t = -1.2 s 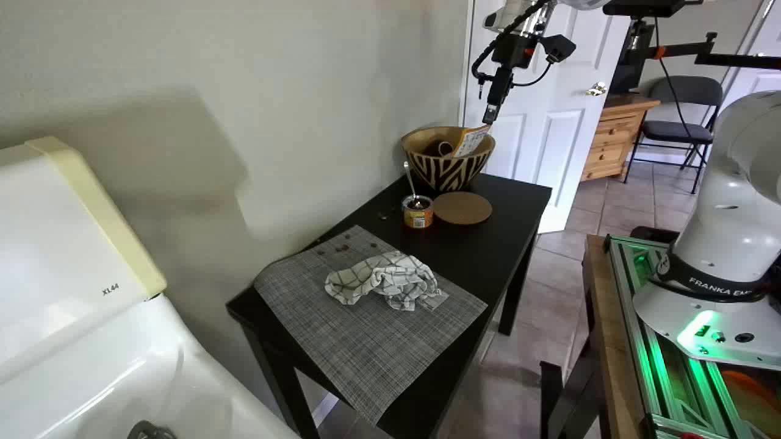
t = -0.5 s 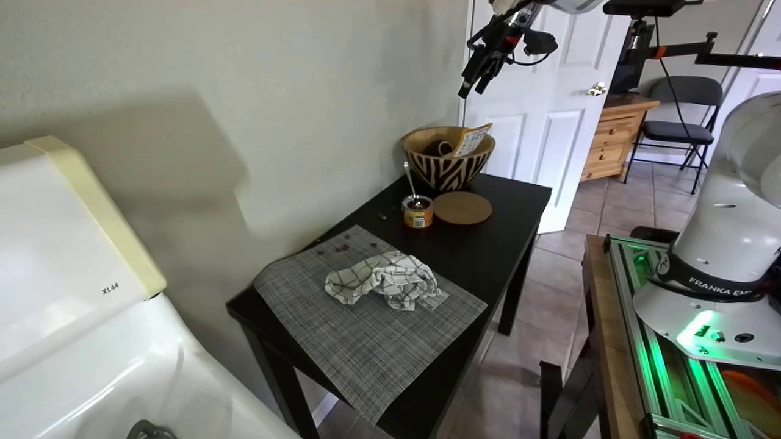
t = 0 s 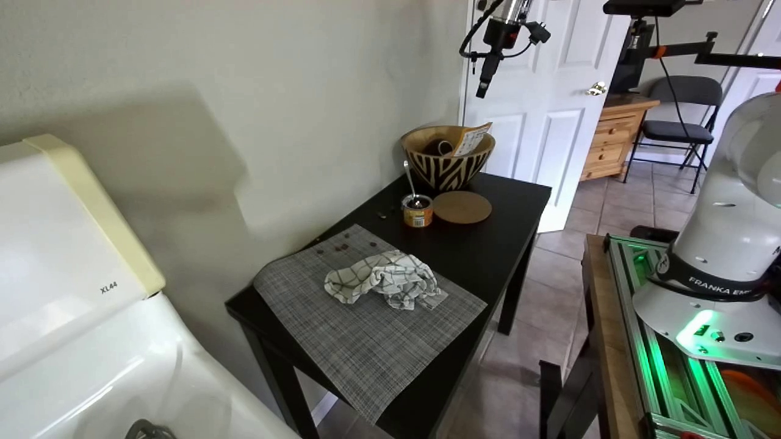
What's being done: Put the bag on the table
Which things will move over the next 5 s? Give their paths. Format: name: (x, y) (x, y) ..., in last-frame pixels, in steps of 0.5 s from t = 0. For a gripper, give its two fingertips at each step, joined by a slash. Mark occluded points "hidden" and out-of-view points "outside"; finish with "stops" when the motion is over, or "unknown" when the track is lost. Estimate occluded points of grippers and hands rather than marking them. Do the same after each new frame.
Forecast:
white and orange pouch bag: (465, 148) (465, 148) (465, 148) (465, 148) (465, 148) (448, 122) (431, 96) (417, 80) (408, 83) (386, 154) (365, 224)
gripper: (484, 90)/(481, 98) (489, 117)/(494, 127) (483, 113)/(490, 123) (468, 118)/(483, 130) (474, 128)/(482, 134) (477, 134)/(477, 135) (464, 97)/(464, 97) (433, 51)/(434, 51) (425, 55)/(425, 55) (379, 103)/(380, 104) (372, 172)/(373, 172)

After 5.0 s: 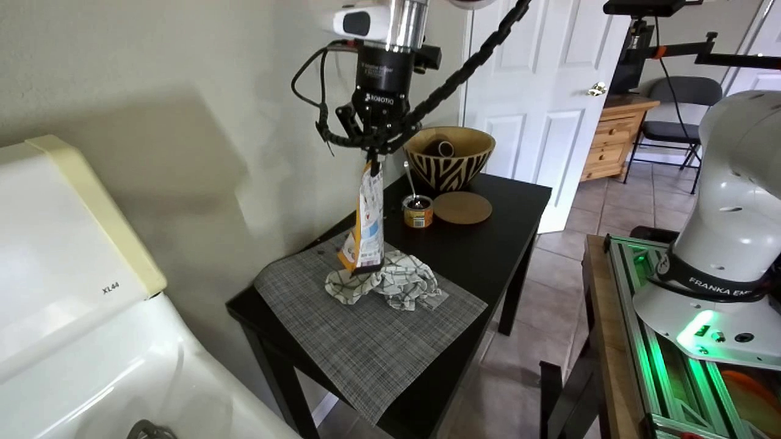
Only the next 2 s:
white and orange pouch bag: (365, 224) (346, 265) (342, 291) (347, 300) (349, 299)
gripper: (372, 172)/(373, 172) (357, 217)/(358, 217) (342, 232)/(343, 232) (352, 255)/(353, 255) (352, 250)/(356, 249)

